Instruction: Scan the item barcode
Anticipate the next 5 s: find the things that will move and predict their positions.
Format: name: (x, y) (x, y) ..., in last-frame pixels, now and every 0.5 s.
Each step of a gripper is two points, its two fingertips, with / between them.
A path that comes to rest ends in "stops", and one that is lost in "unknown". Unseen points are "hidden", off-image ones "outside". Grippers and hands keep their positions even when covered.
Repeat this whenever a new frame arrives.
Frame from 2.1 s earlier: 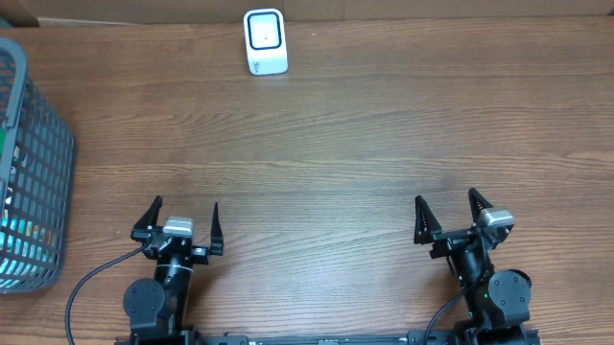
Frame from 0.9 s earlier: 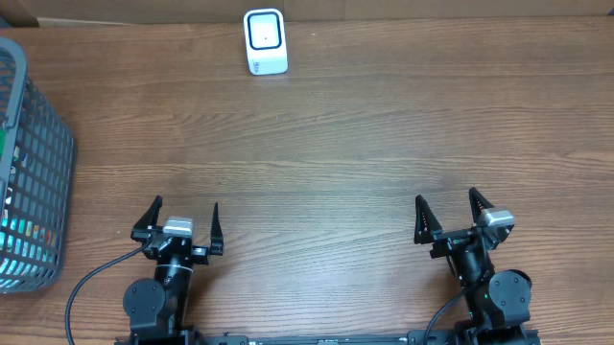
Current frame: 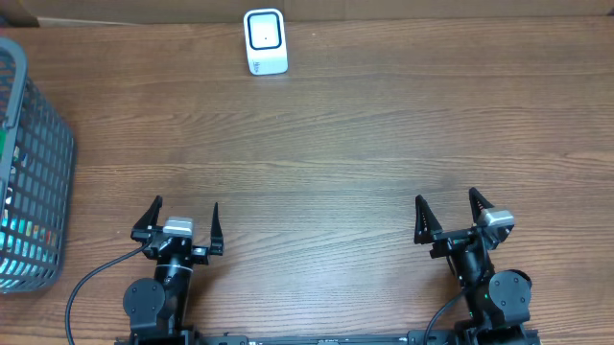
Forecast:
robot's left gripper: (161, 199)/(214, 204) (161, 199)/(214, 204) (160, 197)/(213, 203) (159, 196)/(213, 201) (148, 193)/(206, 197) (147, 159)/(205, 166) (153, 118)/(207, 120) (126, 104)/(183, 90) outside outside/(7, 204) (25, 264)/(39, 233)

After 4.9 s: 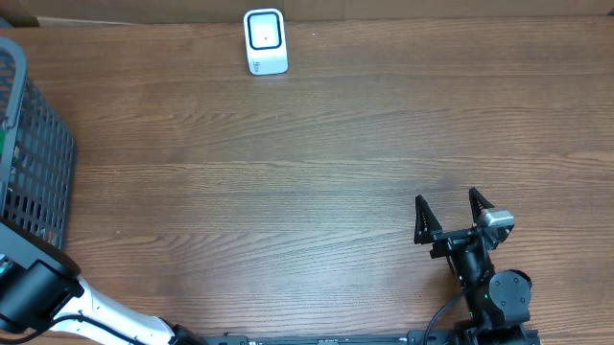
teal snack packet: hidden hidden hidden hidden (123, 88) (279, 170) stops
small orange pack: (38, 233) (38, 233) hidden hidden (153, 67) (296, 171) (307, 177) stops
robot's left gripper: (22, 265)/(38, 230) (29, 254)/(30, 253) outside outside (142, 69)/(143, 69) (282, 155)/(284, 155) (249, 148)/(282, 146) (161, 97)/(193, 84) outside outside (4, 242)/(17, 195)

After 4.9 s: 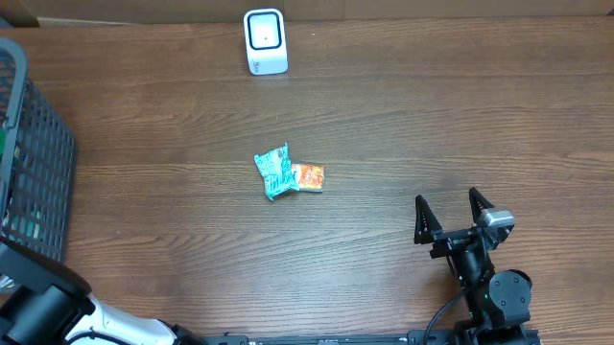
small teal tissue pack: (21, 225) (21, 225) hidden hidden hidden hidden hidden hidden (246, 179) stops
robot's left gripper: (0, 240)/(12, 192) (19, 252)/(32, 209) (31, 243)/(36, 225) (4, 224)/(7, 213) outside (85, 127)/(101, 115) (215, 160)/(230, 156) (228, 182)/(263, 177) (188, 127)/(226, 115) outside/(23, 129) outside

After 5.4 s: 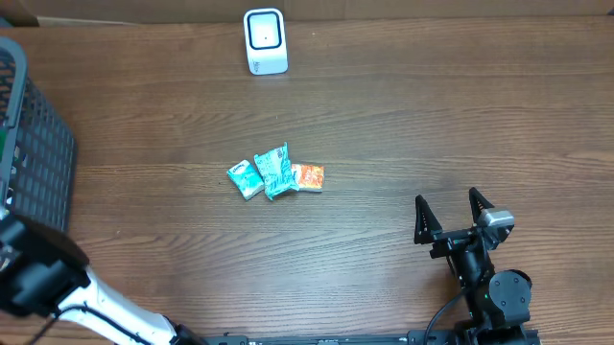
jar with green lid: (3, 147) hidden hidden hidden hidden (54, 73) (87, 86) (143, 107) (199, 128) (222, 137) (222, 138)
robot's left gripper: outside outside/(1, 113) outside/(12, 127) outside/(23, 143) outside/(8, 136) outside (138, 95)/(173, 85) (202, 123)/(232, 121) (207, 130)/(235, 127) (206, 143)/(242, 138) (199, 130)/(244, 124)

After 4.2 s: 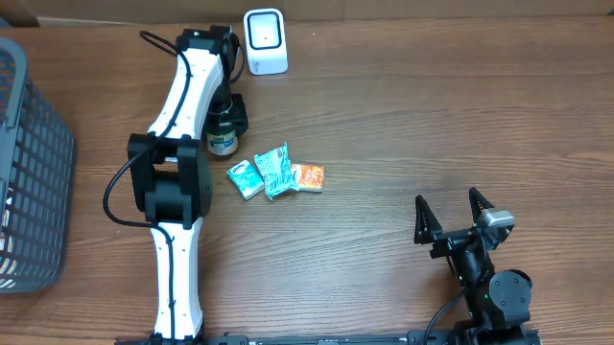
cream and brown pouch: (4, 235) (4, 235) (4, 235) (4, 235) (4, 235) (4, 235) (4, 235) (4, 235) (4, 235) (5, 225) (6, 209)
robot's left gripper: (209, 139)/(236, 135) (202, 148)/(245, 143) (181, 97)/(230, 86) outside/(6, 106) outside outside outside outside outside outside outside

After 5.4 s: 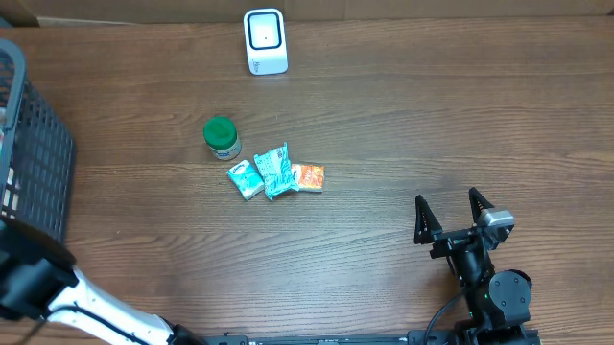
cream and brown pouch: (4, 172) (4, 132) (156, 100) (299, 141) (351, 175) (351, 189) (348, 192) stops
robot's left gripper: outside outside (146, 84)/(147, 84) (306, 132)/(306, 132) (353, 165)/(353, 164) (340, 174)/(370, 164) (321, 152)/(351, 149) (172, 87)/(229, 85) (80, 100)/(140, 94) (55, 109)/(113, 101) (58, 109)/(115, 101)

